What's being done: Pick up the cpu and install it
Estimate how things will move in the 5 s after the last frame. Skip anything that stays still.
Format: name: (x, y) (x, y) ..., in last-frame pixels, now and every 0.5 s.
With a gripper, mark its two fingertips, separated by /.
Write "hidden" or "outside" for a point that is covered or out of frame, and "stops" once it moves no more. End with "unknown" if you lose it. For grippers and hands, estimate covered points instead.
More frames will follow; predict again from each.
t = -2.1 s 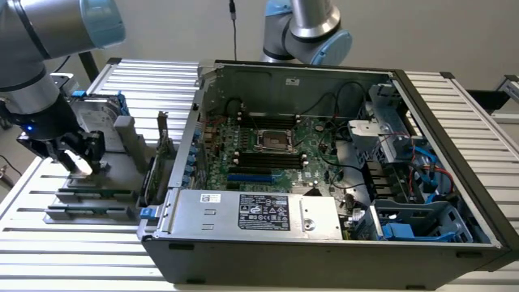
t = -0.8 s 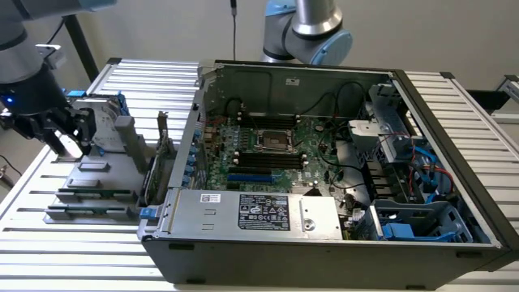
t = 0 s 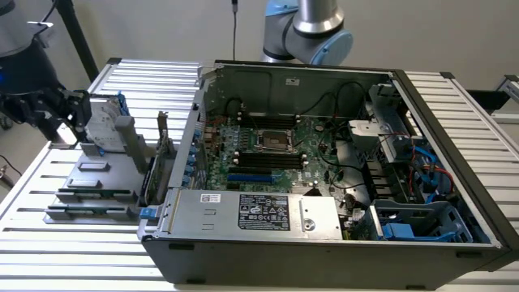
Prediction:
silver square CPU: (67, 139) (73, 130) (78, 121) (83, 113) (89, 104) (99, 99) (112, 98) (127, 96) (141, 95) (156, 94) (171, 93)
gripper: (83, 139)/(57, 139) (86, 130)/(59, 129) (91, 120)/(62, 119) (97, 110)/(68, 109) (107, 104)/(78, 102) (120, 101)/(91, 99) (134, 99)/(105, 97) (149, 97)/(119, 96) (163, 96)/(134, 95) (177, 95)/(148, 94) (190, 94)/(162, 93)

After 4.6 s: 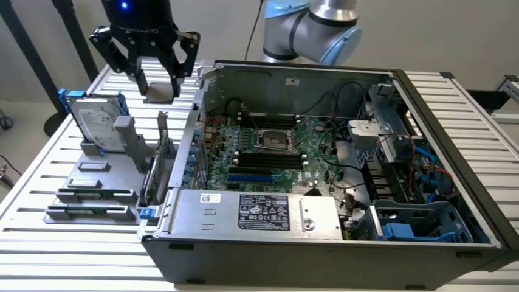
silver square CPU: (159, 94) (173, 93) (188, 92) (202, 91) (216, 90) (226, 90) (234, 89) (242, 88) (250, 88) (259, 89) (268, 92)
gripper: (179, 95)/(151, 94) (193, 94)/(165, 93) (207, 94)/(179, 92) (221, 93)/(193, 91) (233, 92)/(207, 91) (244, 92)/(218, 91) (251, 92)/(227, 91) (257, 91)/(233, 90) (262, 90)/(239, 89) (272, 92)/(250, 90) (282, 94)/(261, 93)

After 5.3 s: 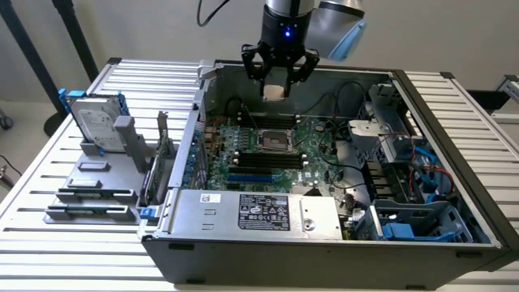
silver square CPU: (273, 93) (276, 97) (277, 100) (277, 104) stops
gripper: (285, 96)/(263, 95) (288, 100)/(266, 99) (288, 103)/(267, 103) (288, 107)/(267, 106) (288, 107)/(267, 106) (288, 107)/(267, 106) (288, 107)/(267, 106) (288, 107)/(267, 106) stops

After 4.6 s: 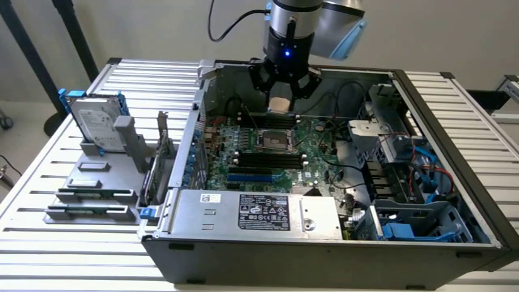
gripper: (290, 110)/(269, 106) (290, 111)/(270, 106) (291, 112)/(271, 106) (291, 113)/(273, 106) (292, 114)/(274, 106) (292, 115)/(275, 106) (292, 117)/(276, 107) (292, 118)/(277, 107) (292, 119)/(279, 108) stops

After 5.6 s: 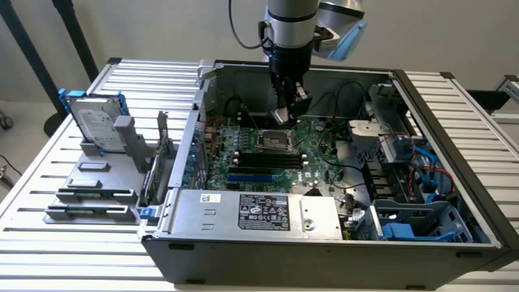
silver square CPU: (283, 116) (283, 117) (283, 118) (284, 119) (284, 120) (283, 121) (281, 122) (280, 124) (277, 127) (274, 130) (274, 131)
gripper: (291, 124)/(283, 111) (291, 125)/(284, 112) (291, 127)/(284, 113) (290, 128)/(284, 114) (289, 129)/(285, 115) (288, 130)/(285, 116) (285, 132)/(282, 118) (282, 133)/(280, 119) (280, 137)/(278, 122) (277, 140)/(275, 126) (276, 142)/(274, 128)

